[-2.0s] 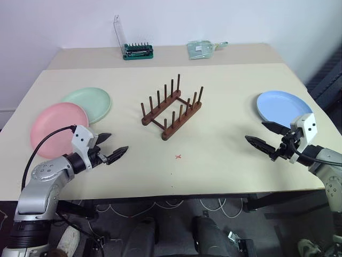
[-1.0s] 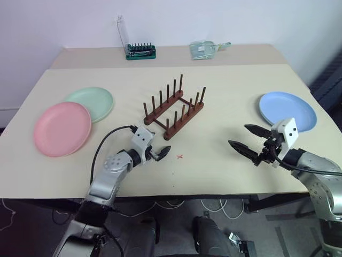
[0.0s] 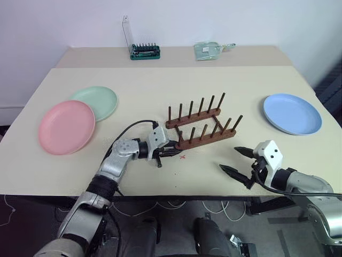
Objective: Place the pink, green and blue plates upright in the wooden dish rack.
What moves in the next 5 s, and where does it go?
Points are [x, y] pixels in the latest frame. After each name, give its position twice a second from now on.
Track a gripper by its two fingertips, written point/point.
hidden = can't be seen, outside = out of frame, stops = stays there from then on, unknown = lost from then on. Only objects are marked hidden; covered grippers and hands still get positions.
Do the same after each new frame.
wooden dish rack: [202, 125] [197, 124] [201, 125] [197, 117] stops
pink plate: [61, 130] [61, 130] [61, 130] [61, 130] [61, 130] [61, 130] [61, 130] [76, 106] [148, 54] [170, 58] [208, 50]
left gripper: [179, 143]/[183, 150] [162, 138]/[171, 155] [178, 152]/[180, 156] [170, 137]/[172, 139] [132, 140]/[135, 141] [87, 144]/[91, 144] [43, 148]/[46, 146] [43, 115]/[45, 113] [109, 50]/[112, 48] [132, 52]/[134, 50] [125, 82]/[133, 84]
right gripper: [219, 165]/[234, 148] [221, 161]/[230, 150] [221, 145]/[222, 142] [213, 136]/[214, 134] [207, 139]/[211, 130] [199, 141]/[206, 125] [191, 143]/[201, 120] [190, 139]/[200, 114] [167, 111]/[172, 80] [172, 94]/[171, 89] [207, 75]/[209, 71]

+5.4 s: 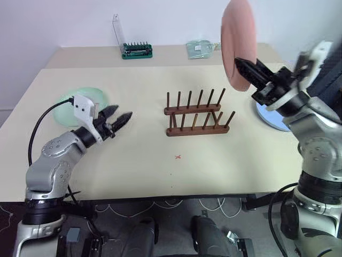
pink plate: [239, 43] [235, 71] [231, 92] [230, 96] stops
green plate: [82, 106] [82, 106] [82, 106] [82, 106] [82, 106] [85, 109] [122, 70] [160, 59] [163, 56] [176, 40] [199, 75]
left gripper: [119, 105]/[133, 112] [143, 127]/[153, 138] [148, 130]/[158, 141] [87, 102]/[109, 102] [60, 115]/[69, 110] [58, 120]/[62, 117] [88, 68]/[91, 65] [123, 50]/[126, 49] [109, 53]/[119, 51] [67, 65]/[91, 64] [142, 127]/[155, 140]
right gripper: [235, 59]/[239, 57] [234, 77]/[239, 76] [231, 82]/[236, 82] [237, 67]/[258, 49] [188, 109]/[201, 80] [175, 123]/[186, 94] [165, 116]/[171, 86] [164, 107]/[164, 82] [162, 87]/[163, 84] [169, 66]/[177, 62] [194, 77]/[199, 76]

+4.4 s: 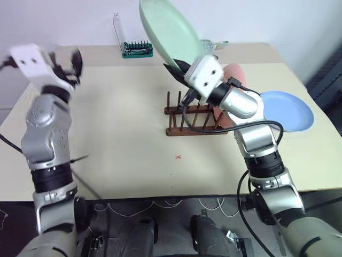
green plate: [172, 33] [195, 68] [204, 76] [208, 78] [205, 79] [203, 82] [203, 90] [204, 97] stops
blue plate: [285, 111] [285, 111] [285, 111] [285, 111] [285, 111] [285, 111] [285, 111] [285, 111] [285, 111] [294, 104] [265, 4]
left gripper: [52, 52]/[78, 49] [127, 115]/[142, 125] [142, 127]/[156, 139] [143, 127]/[156, 140] [143, 128]/[156, 140] [144, 129]/[157, 141] [147, 131]/[159, 144] [150, 135]/[162, 148] [153, 139]/[164, 153] stops
right gripper: [164, 64]/[172, 59] [189, 74]/[195, 73] [200, 74]/[205, 73] [205, 72]/[211, 72] [201, 71]/[207, 71] [202, 72]/[210, 69] [223, 74]/[240, 60] [255, 88]/[279, 67] [276, 125]/[283, 116] [279, 119]/[282, 115] [262, 0]/[268, 0]

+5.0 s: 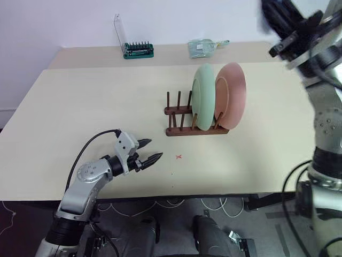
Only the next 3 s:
blue plate: [265, 4] [211, 49] [180, 82] [177, 96] stops
left gripper: [152, 139]/[163, 153] [140, 134]/[152, 146] [133, 132]/[146, 143] [134, 134]/[147, 145] [134, 132]/[147, 143] [129, 132]/[142, 142] [124, 131]/[137, 141]
right gripper: [262, 0]/[268, 0] [209, 46]/[214, 46] [176, 77]/[182, 77] [172, 79]/[184, 78] [184, 84]/[198, 80] [223, 102]/[237, 94] [261, 119]/[277, 109]

